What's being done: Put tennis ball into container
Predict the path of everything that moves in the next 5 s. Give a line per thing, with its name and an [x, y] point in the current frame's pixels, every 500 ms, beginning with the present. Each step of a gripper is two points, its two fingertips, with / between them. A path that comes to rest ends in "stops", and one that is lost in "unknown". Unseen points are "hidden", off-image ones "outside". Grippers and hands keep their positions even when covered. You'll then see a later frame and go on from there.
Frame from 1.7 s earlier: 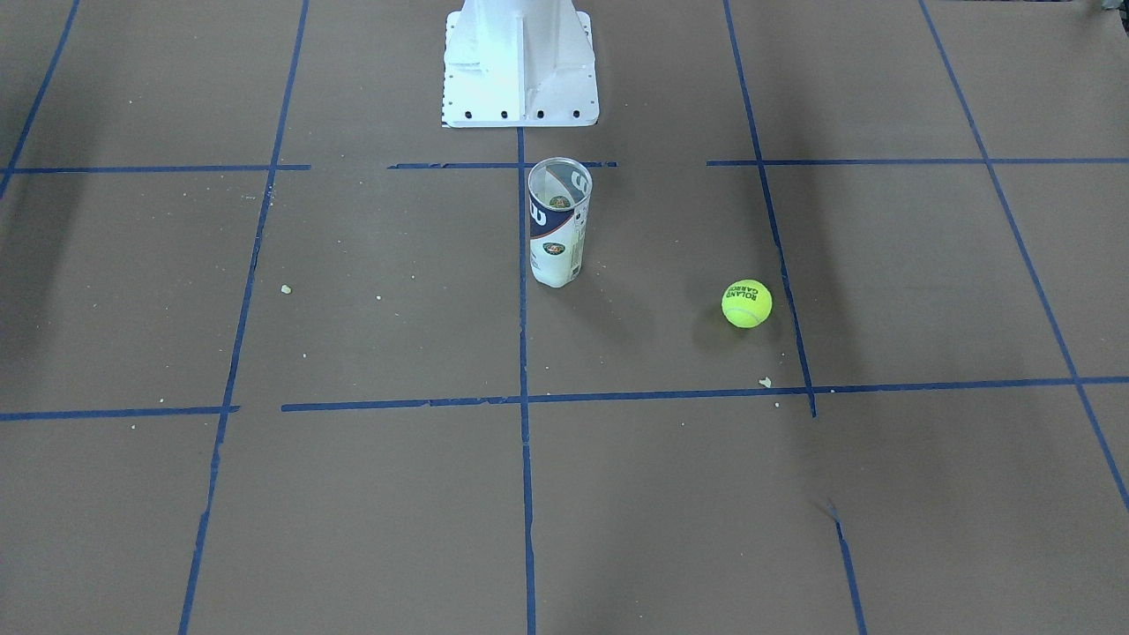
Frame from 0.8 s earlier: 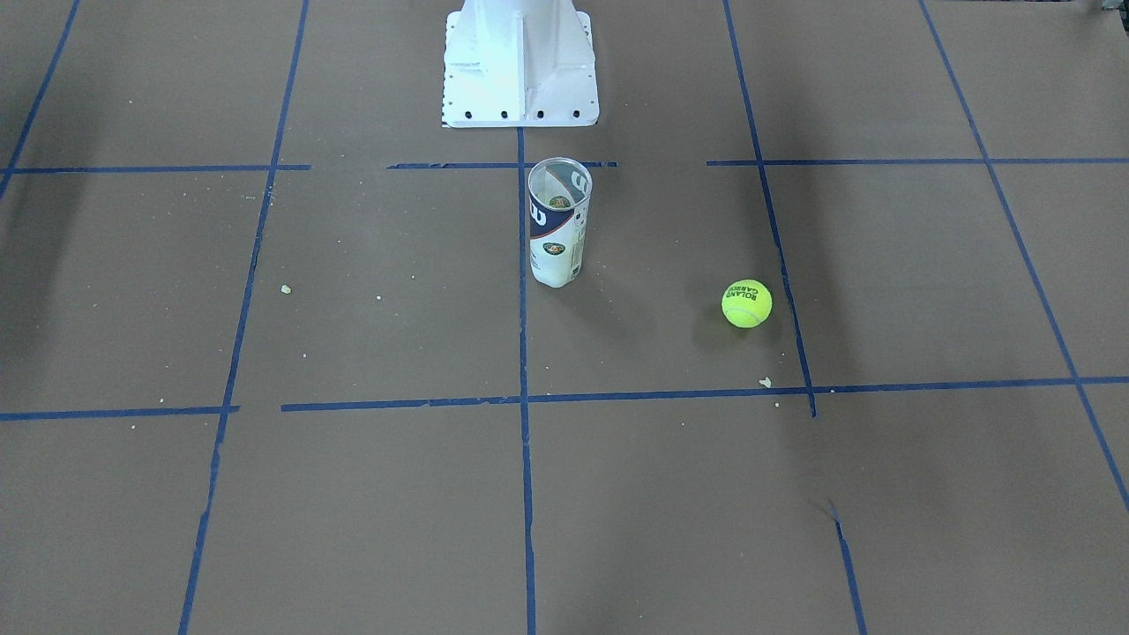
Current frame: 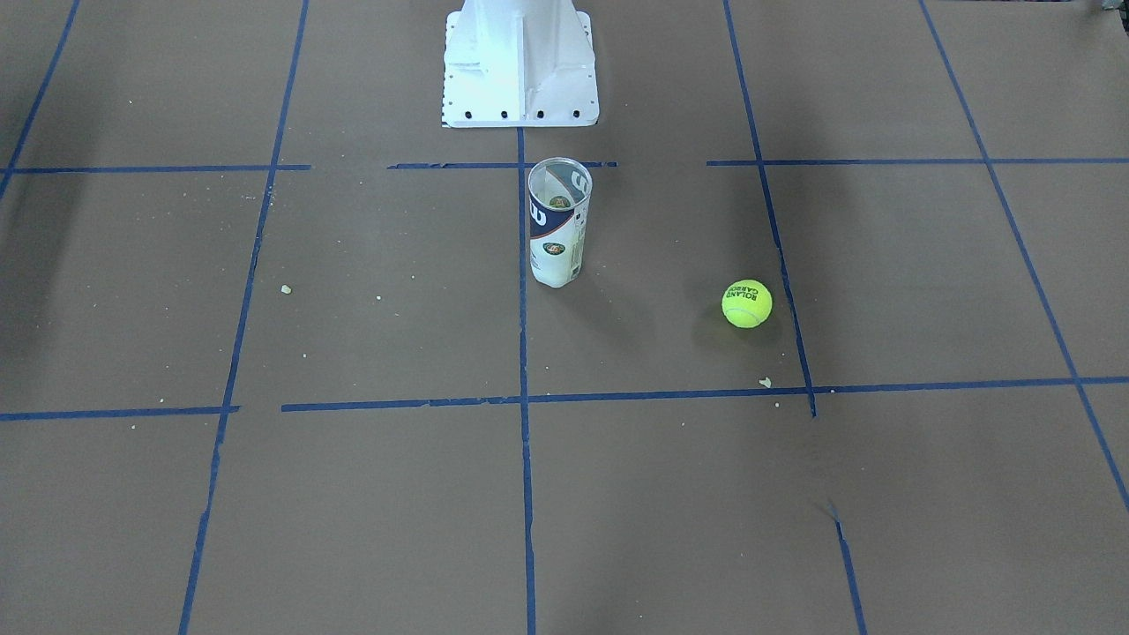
yellow tennis ball: [746, 303] [746, 303] [746, 303] [746, 303] [746, 303] [746, 303] [744, 301] [739, 295] [717, 273] [666, 227] [615, 180]
black robot gripper: outside outside outside [851, 288]/[918, 289] [759, 298]/[823, 295] [736, 301]/[794, 298] [719, 302]/[774, 298] [713, 296]/[768, 291] [689, 276]/[745, 269] [637, 230]/[695, 219] [584, 184]/[645, 169]

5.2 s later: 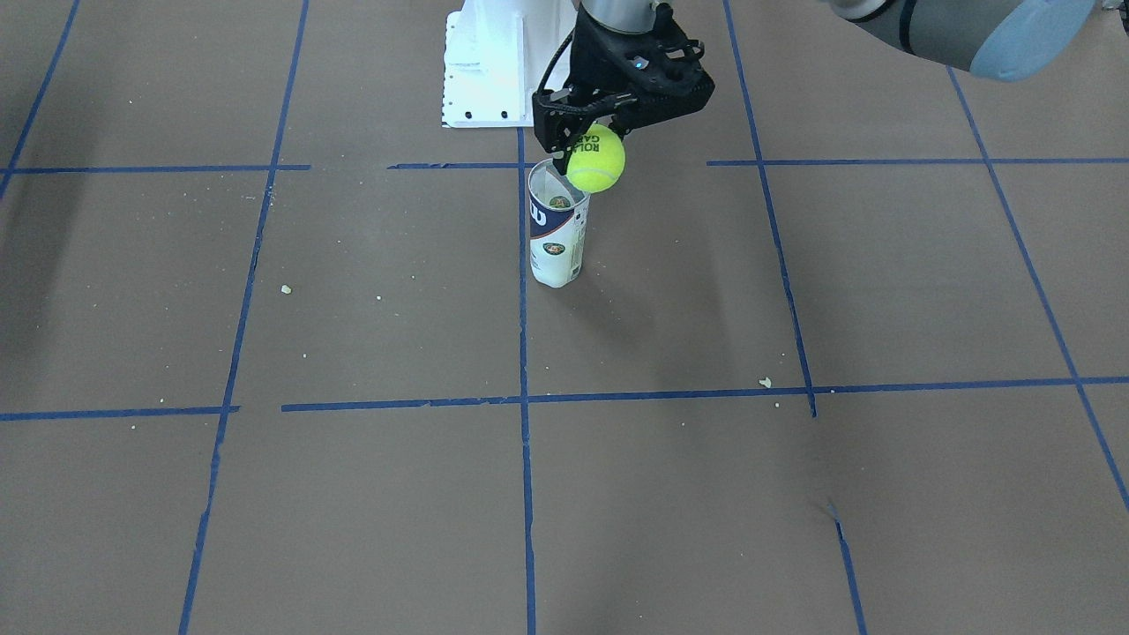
yellow tennis ball: [593, 159] [569, 163] [564, 183] [563, 201] stops
black robot gripper: [561, 164]/[623, 146] [537, 170]/[598, 153] [540, 170]/[608, 153] [565, 176]/[641, 160] [675, 214]/[756, 206] [786, 252]/[870, 252] [857, 277]/[944, 282] outside outside outside outside

